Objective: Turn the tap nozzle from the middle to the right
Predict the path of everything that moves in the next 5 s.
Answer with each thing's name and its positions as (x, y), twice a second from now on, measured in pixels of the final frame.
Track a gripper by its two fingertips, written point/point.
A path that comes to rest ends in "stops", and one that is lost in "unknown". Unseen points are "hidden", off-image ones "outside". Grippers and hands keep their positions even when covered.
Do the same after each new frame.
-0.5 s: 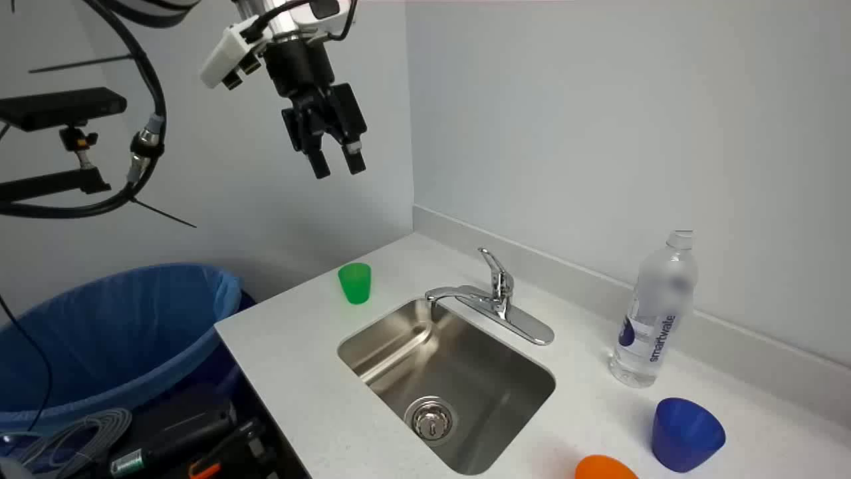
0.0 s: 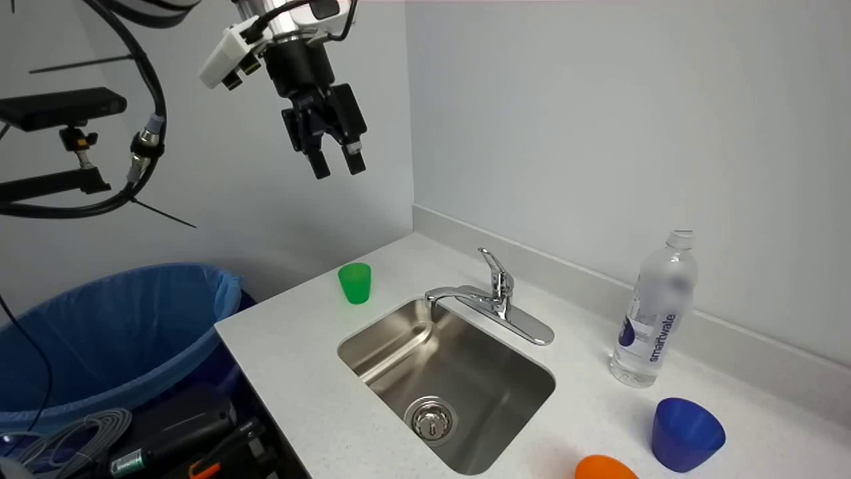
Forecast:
gripper: (360, 170)/(328, 176) (360, 170)/(328, 176) (360, 171)/(328, 176) (363, 179)/(331, 183) (370, 199)/(339, 200) (380, 214)/(350, 213) (380, 217)/(350, 216) (386, 232)/(355, 229) (408, 237)/(378, 231) (419, 244)/(389, 237) (420, 258)/(392, 250)

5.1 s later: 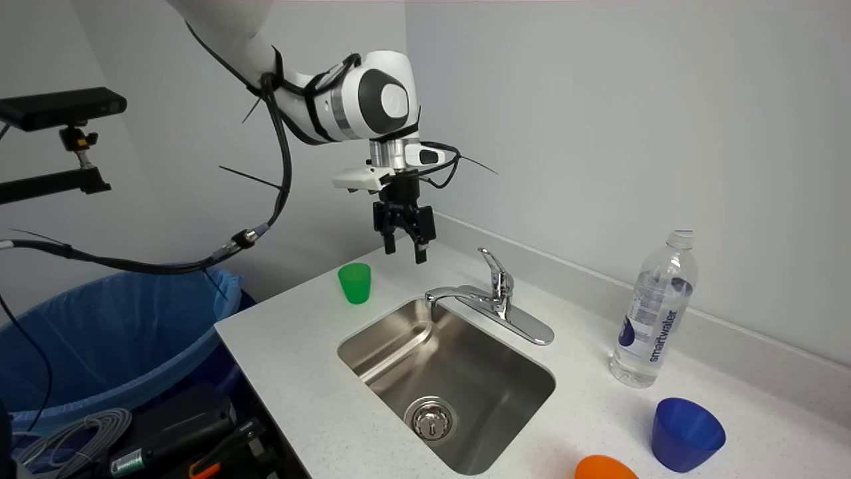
chrome tap nozzle: (460, 295) (460, 295) (460, 295) (460, 295) (460, 295) (460, 295) (460, 295) (462, 297) (472, 303) (485, 310) hidden
gripper: (421, 261)/(393, 254) (424, 275)/(397, 267) (430, 283)/(403, 274) (431, 291)/(408, 283) (425, 285)/(416, 282) (433, 283)/(433, 283) (433, 295)/(433, 295) (435, 298)/(434, 298) (450, 310)/(450, 310) (467, 323)/(466, 323) (488, 335)/(488, 335)

